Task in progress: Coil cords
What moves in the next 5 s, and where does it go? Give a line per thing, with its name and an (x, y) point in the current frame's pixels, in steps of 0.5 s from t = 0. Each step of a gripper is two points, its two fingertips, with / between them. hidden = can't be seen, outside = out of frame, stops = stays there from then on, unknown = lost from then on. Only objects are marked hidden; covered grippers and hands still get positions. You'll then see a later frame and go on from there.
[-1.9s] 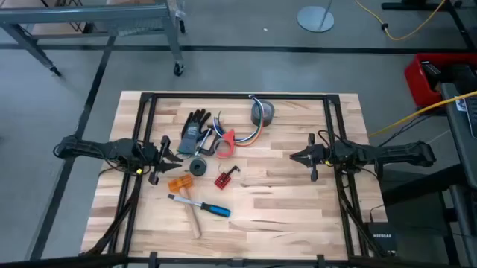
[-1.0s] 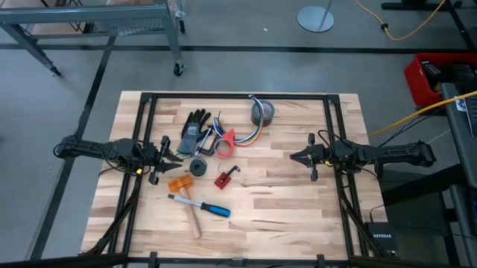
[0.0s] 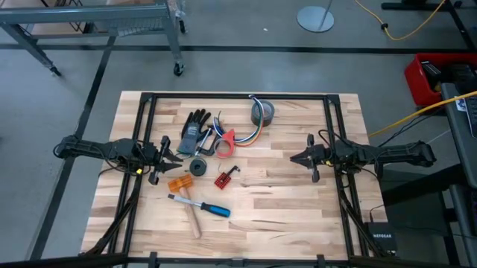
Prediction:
robot's right gripper: (290, 162)/(290, 160) (290, 162)/(290, 160) (290, 157)/(289, 155) (290, 159)/(290, 155) (289, 155)/(290, 146) (279, 152)/(280, 142) (254, 157)/(257, 148) (235, 152)/(240, 143) (232, 146)/(239, 140) (231, 150)/(238, 144) (229, 148)/(236, 144)

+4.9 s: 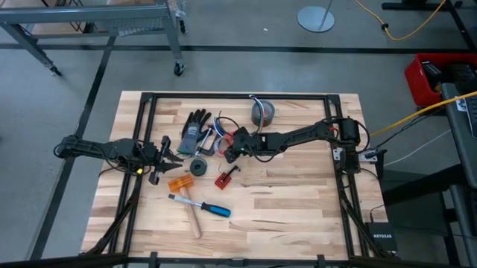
red tape dispenser: (225, 145) (225, 146) (233, 141) (245, 137) (273, 132) (286, 128) (286, 125) (289, 123) stops
robot's left gripper: (184, 162)/(182, 166) (184, 162)/(183, 166) (184, 162)/(183, 166) (184, 162)/(183, 166) (184, 162)/(183, 166) (184, 162)/(183, 166) (184, 162)/(183, 166) (184, 162)/(183, 166) (184, 162)/(183, 166) (182, 159)/(181, 162) (186, 153)/(186, 155)
robot's right gripper: (228, 148)/(236, 143) (231, 147)/(234, 145) (230, 152)/(231, 150) (251, 133)/(253, 131) (284, 124)/(286, 121) (289, 127)/(290, 125) (288, 123)/(292, 119) (291, 127)/(298, 118) (296, 122)/(304, 113) (266, 137)/(272, 129) (238, 157)/(241, 147)

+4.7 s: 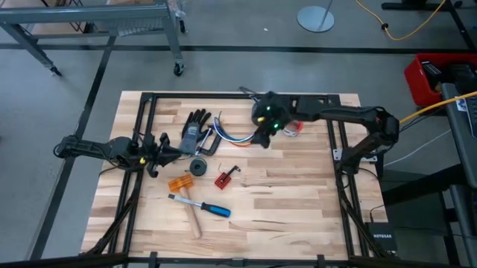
black spool of green wire: (198, 167) (198, 167) (198, 167) (198, 167) (198, 167) (198, 167) (199, 165) (200, 163) (202, 160) (207, 158) (210, 158)
robot's left gripper: (183, 152)/(182, 155) (189, 154)/(189, 156) (190, 160)/(190, 161) (189, 161)/(191, 163) (188, 163)/(191, 164) (190, 163)/(192, 164) (192, 166)/(195, 167) (197, 168)/(197, 168) (201, 160)/(201, 160) (202, 159)/(202, 159) (205, 160)/(205, 160)
robot's right gripper: (250, 144)/(254, 136) (238, 158)/(240, 149) (234, 158)/(237, 148) (233, 158)/(236, 148) (229, 154)/(232, 145) (224, 148)/(227, 139) (221, 147)/(225, 137) (221, 147)/(225, 138) (222, 149)/(224, 139) (222, 153)/(224, 143) (220, 157)/(220, 146)

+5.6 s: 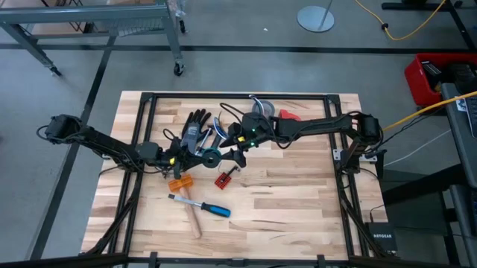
black spool of green wire: (211, 159) (211, 159) (211, 162) (214, 165) (218, 169) (221, 173) (226, 164) (227, 162) (224, 166) (220, 174) (215, 192)
robot's left gripper: (206, 161)/(206, 161) (206, 161)/(206, 161) (206, 164)/(206, 164) (207, 169)/(207, 169) (209, 179)/(209, 179) (215, 176)/(215, 176) (219, 167)/(219, 167) (220, 162)/(220, 162) (219, 158)/(219, 158) (212, 180)/(212, 180) (208, 191)/(208, 192)
robot's right gripper: (219, 159)/(220, 148) (218, 154)/(219, 151) (218, 152)/(218, 152) (215, 142)/(215, 142) (221, 151)/(221, 151) (221, 150)/(221, 149) (229, 161)/(229, 161) (243, 173)/(243, 172) (264, 175)/(264, 175) (267, 167)/(267, 167) (235, 140)/(235, 140)

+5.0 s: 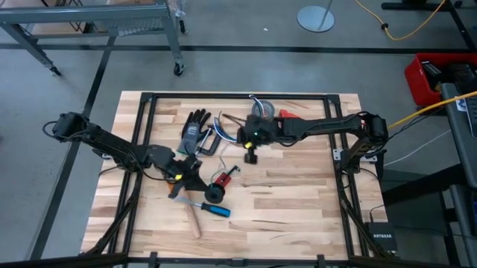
black spool of green wire: (215, 193) (215, 178) (219, 154) (221, 153) (218, 176) (215, 193) (210, 189) (204, 180) (212, 194) (217, 197) (217, 197)
robot's left gripper: (208, 192)/(208, 192) (204, 181)/(204, 181) (210, 158)/(210, 158) (216, 155)/(216, 155) (213, 176)/(213, 176) (209, 191)/(209, 191) (204, 191)/(204, 191) (191, 183)/(191, 183) (183, 184)/(183, 184) (201, 192)/(201, 192) (210, 187)/(210, 187)
robot's right gripper: (237, 142)/(237, 142) (228, 146)/(228, 146) (253, 171)/(253, 171) (285, 170)/(285, 170) (291, 163)/(291, 163) (265, 148)/(265, 148) (232, 132)/(232, 132) (232, 148)/(232, 148) (242, 157)/(242, 157) (244, 150)/(244, 150) (256, 143)/(256, 143)

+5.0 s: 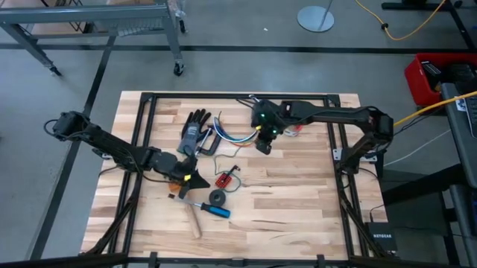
orange mallet with wooden handle: (186, 203) (187, 206) (187, 209) (188, 211) (189, 211) (190, 211) (189, 214) (188, 216) (187, 216) stops
chisel with blue and black handle: (201, 205) (202, 207) (202, 209) (203, 211) (204, 211) (205, 212) (204, 214) (203, 215) stops
robot's left gripper: (210, 187)/(210, 187) (208, 186)/(208, 186) (204, 187)/(204, 187) (209, 193)/(209, 193) (210, 191)/(212, 194) (210, 191)/(212, 194) (208, 196)/(210, 199) (212, 184)/(215, 187) (211, 190)/(213, 192) (214, 194)/(216, 197) (218, 200)/(218, 201)
robot's right gripper: (257, 144)/(257, 143) (258, 147)/(259, 144) (257, 162)/(259, 157) (259, 173)/(260, 168) stops

